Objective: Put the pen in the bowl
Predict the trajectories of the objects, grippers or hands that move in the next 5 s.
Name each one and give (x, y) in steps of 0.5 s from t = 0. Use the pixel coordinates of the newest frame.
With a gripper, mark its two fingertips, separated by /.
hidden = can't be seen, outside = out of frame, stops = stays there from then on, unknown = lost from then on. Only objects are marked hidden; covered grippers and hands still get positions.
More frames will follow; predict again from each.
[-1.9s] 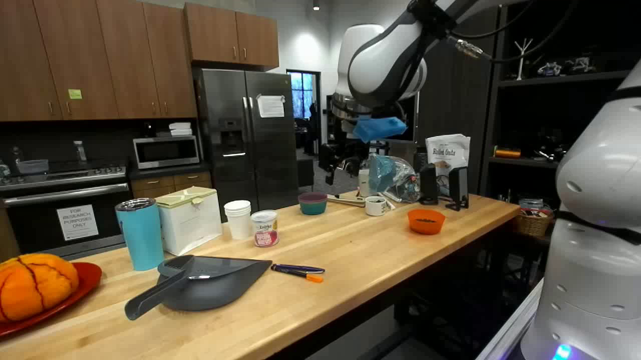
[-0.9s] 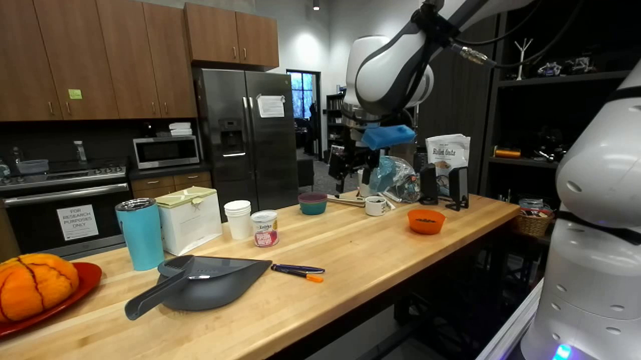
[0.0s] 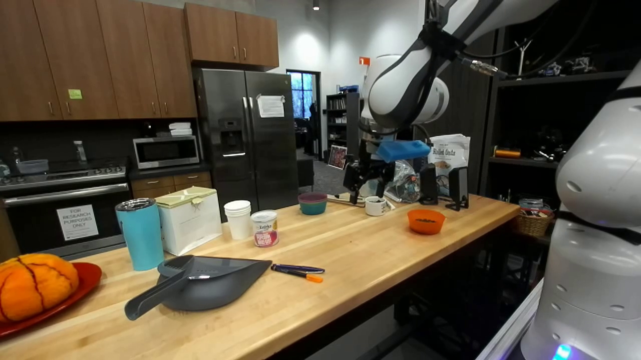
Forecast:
gripper: (377, 199)/(353, 205) (364, 194)/(344, 201) (359, 197)/(343, 202) (359, 197)/(343, 202) (359, 197)/(343, 202) (355, 204)/(341, 210) (344, 211)/(333, 221) (329, 225)/(321, 237) (317, 231)/(310, 244) (311, 238)/(302, 252) (307, 249)/(296, 264)

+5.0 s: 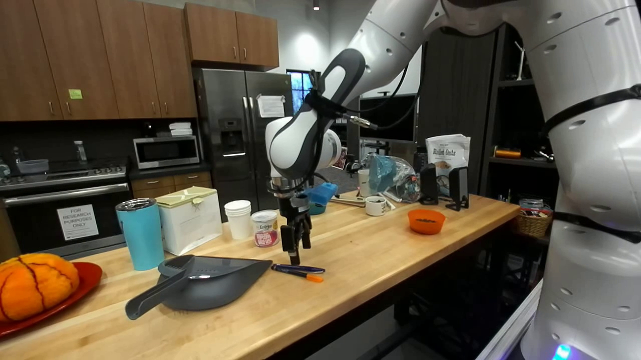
dark blue pen: (299, 268) (299, 267) (299, 261) (298, 257) (298, 256) (293, 250) (293, 238) (309, 218) (325, 202) (341, 187) (357, 172)
gripper: (307, 249)/(296, 264) (306, 259)/(295, 275) (304, 266)/(297, 277) (303, 268)/(301, 271) (303, 268)/(301, 271) (298, 263)/(297, 266) (297, 249)/(295, 252) (310, 234)/(309, 236) (337, 208)/(336, 209) (354, 196)/(352, 197) (360, 183)/(358, 183)

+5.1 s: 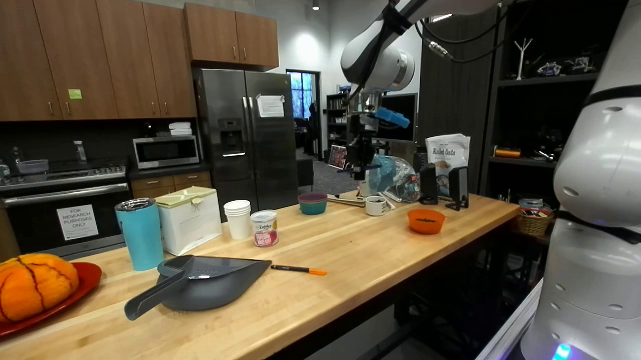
dark blue pen: (360, 170) (357, 166) (357, 165) (361, 168) (364, 160) (351, 164) (344, 171) (337, 173) (336, 177) (341, 179) (321, 182)
gripper: (360, 182)/(358, 182) (360, 174)/(358, 174) (359, 174)/(357, 175) (363, 179)/(360, 179) (365, 169)/(362, 168) (353, 171)/(350, 170) (345, 178)/(342, 178) (339, 181)/(336, 180) (335, 185)/(332, 185) (345, 186)/(343, 185) (325, 190)/(322, 189)

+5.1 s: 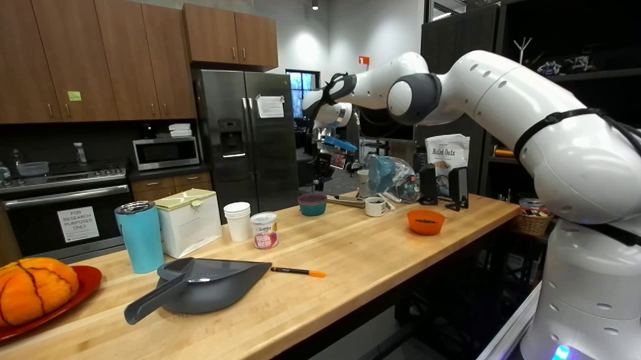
dark blue pen: (319, 182) (324, 176) (325, 174) (331, 191) (335, 208) stops
gripper: (321, 190)/(318, 190) (327, 184)/(324, 184) (326, 181)/(324, 181) (331, 183)/(328, 182) (352, 180)/(343, 179) (366, 174)/(353, 172) (358, 170)/(346, 169) (332, 173)/(318, 170) (338, 181)/(320, 177) (327, 195)/(306, 192) (321, 211)/(296, 208)

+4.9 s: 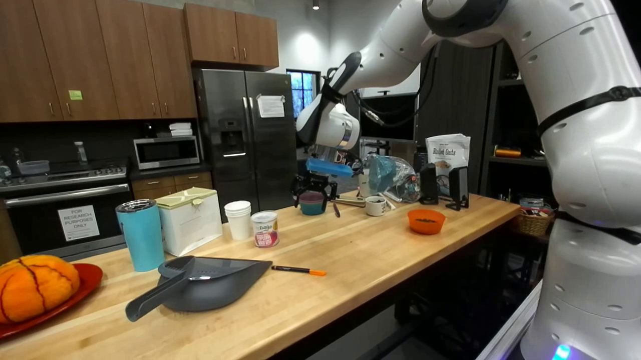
gripper: (322, 211)/(297, 207) (323, 211)/(298, 208) (334, 209)/(310, 205) (342, 208)/(319, 205) (344, 206)/(323, 206) (345, 207)/(324, 206) (345, 212)/(324, 212) (344, 212)/(324, 213) (344, 211)/(323, 212) (343, 215)/(325, 216) (340, 215)/(332, 215)

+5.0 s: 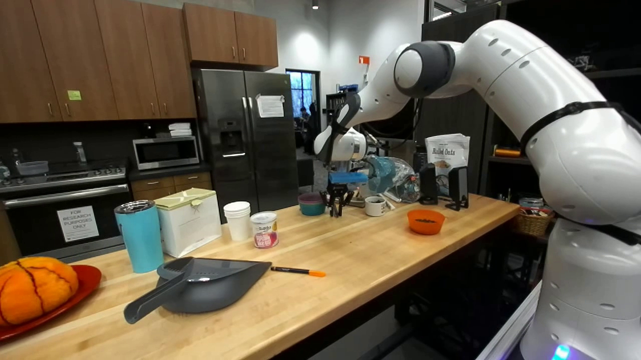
dark blue pen: (335, 211) (333, 211) (320, 210) (306, 208) stops
teal and purple bowl: (312, 204) (312, 204) (302, 206) (291, 209) stops
gripper: (340, 215)/(332, 215) (335, 214)/(332, 214) (324, 211)/(321, 211) (308, 204)/(305, 204) (297, 201)/(294, 201) (279, 196)/(276, 195) (270, 191)/(267, 190) (271, 193)/(268, 192) (288, 190)/(285, 188) (310, 183)/(307, 180) (302, 182)/(299, 179)

